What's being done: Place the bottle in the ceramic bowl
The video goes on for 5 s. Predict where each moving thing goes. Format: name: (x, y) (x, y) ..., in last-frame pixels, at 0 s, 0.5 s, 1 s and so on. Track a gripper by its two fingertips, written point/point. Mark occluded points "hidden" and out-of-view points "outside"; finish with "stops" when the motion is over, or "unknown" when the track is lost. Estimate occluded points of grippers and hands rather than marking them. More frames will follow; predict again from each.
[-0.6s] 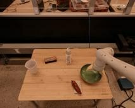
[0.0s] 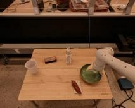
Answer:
small bottle with white label: (69, 57) (69, 57) (69, 57) (69, 57) (69, 57) (69, 57) (69, 57) (68, 57) (67, 56) (72, 58) (87, 59)
robot's right gripper: (101, 75)/(87, 71) (101, 75)/(87, 71) (101, 75)/(87, 71) (100, 73)/(87, 69) (89, 53)/(76, 50) (82, 47)/(69, 44) (75, 49)/(62, 48) (72, 50)/(61, 51) (68, 50)/(65, 50) (73, 51)/(71, 51) (90, 50)/(88, 50)

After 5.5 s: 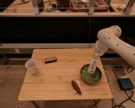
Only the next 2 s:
small bottle with white label: (93, 64) (92, 70) (91, 71) (89, 70) (91, 72)
robot's right gripper: (97, 54)/(95, 54) (96, 61)/(89, 60) (99, 62)/(84, 60) stops

